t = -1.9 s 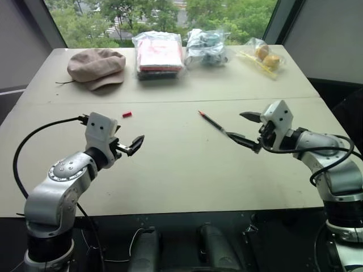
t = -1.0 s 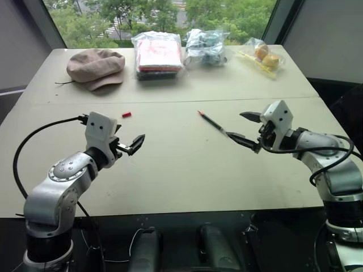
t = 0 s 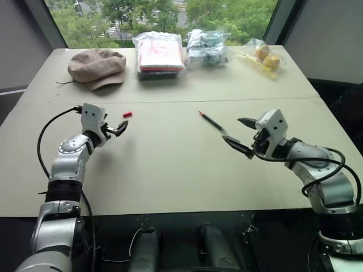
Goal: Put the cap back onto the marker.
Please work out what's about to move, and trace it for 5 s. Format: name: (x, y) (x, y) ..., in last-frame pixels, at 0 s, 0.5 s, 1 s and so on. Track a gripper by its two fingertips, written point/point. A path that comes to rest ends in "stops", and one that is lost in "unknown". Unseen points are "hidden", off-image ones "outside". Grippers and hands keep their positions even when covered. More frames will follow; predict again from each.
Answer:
red marker cap: (127, 114) (127, 114) (127, 114) (130, 114) (139, 115) (144, 115) (146, 115) (147, 115) (151, 119) (147, 122) (143, 122)
left gripper: (108, 114)/(128, 121) (114, 115)/(133, 120) (122, 114)/(141, 118) (126, 113)/(144, 117) (131, 114)/(144, 117) (136, 113)/(147, 116) (141, 113)/(151, 116) (146, 113)/(150, 116) (151, 117)/(154, 120) (146, 120)/(150, 123) (142, 120)/(146, 125)
right gripper: (237, 119)/(222, 136) (243, 123)/(227, 139) (250, 120)/(233, 137) (254, 120)/(236, 137) (255, 119)/(237, 137) (253, 118)/(236, 136) (252, 116)/(235, 135) (253, 117)/(236, 136) (243, 112)/(227, 127) (223, 115)/(210, 128) (215, 120)/(203, 130)

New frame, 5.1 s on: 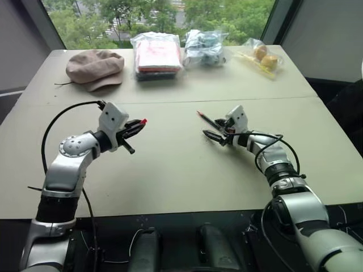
red marker cap: (142, 122) (141, 122) (142, 122) (153, 124) (158, 122) (161, 126) (161, 131) (161, 130) (161, 130) (162, 131) (161, 134)
black marker with red tip: (213, 124) (213, 124) (212, 125) (208, 113) (201, 127) (197, 129) (195, 129) stops
left gripper: (141, 120)/(145, 125) (141, 120)/(145, 124) (141, 120)/(145, 124) (153, 121)/(155, 126) (159, 120)/(160, 125) (162, 123)/(163, 128) (162, 128)/(163, 133) (163, 128)/(163, 132) (163, 128)/(164, 133) (164, 129)/(165, 134) (163, 131)/(164, 137)
right gripper: (214, 121)/(202, 131) (214, 120)/(203, 130) (213, 123)/(210, 126) (210, 112)/(209, 116) (205, 125)/(204, 130) (201, 126)/(200, 131) (199, 127)/(198, 132) (197, 129)/(196, 134) stops

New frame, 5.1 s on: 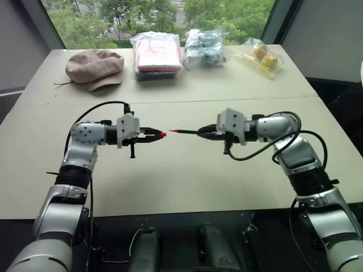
black marker with red tip: (195, 132) (193, 133) (192, 134) (190, 135) (187, 137) (186, 138) (184, 137) (184, 137) (184, 136) (184, 135) (184, 132)
right gripper: (198, 130)/(197, 135) (197, 131)/(196, 136) (196, 132)/(195, 137) (194, 133)/(193, 138) (191, 134)/(191, 139) (190, 135)/(190, 140) (188, 135)/(188, 140) (188, 134)/(188, 139) (188, 133)/(188, 138) (188, 132)/(188, 137) (188, 130)/(187, 135)

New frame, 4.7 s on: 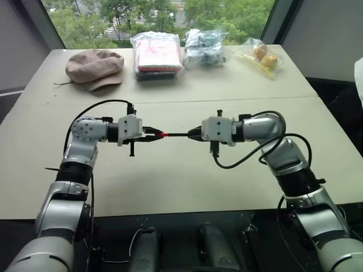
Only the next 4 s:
red marker cap: (163, 135) (162, 130) (162, 128) (163, 130) (179, 128) (205, 122) (227, 121) (246, 124) (266, 126)
black marker with red tip: (184, 135) (183, 131) (183, 128) (184, 131) (199, 131) (223, 130) (242, 131) (258, 134) (273, 138)
left gripper: (163, 132)/(163, 137) (162, 127)/(163, 133) (162, 125)/(162, 130) (163, 128)/(164, 133) (168, 126)/(170, 138) (175, 121)/(180, 143) (185, 114)/(191, 139) (187, 107)/(194, 132) (189, 100)/(197, 126)
right gripper: (188, 132)/(188, 137) (187, 128)/(187, 133) (188, 126)/(187, 131) (188, 128)/(188, 133) (203, 129)/(202, 134) (228, 130)/(226, 134) (246, 132)/(243, 136) (260, 134)/(258, 138) (275, 135)/(272, 141)

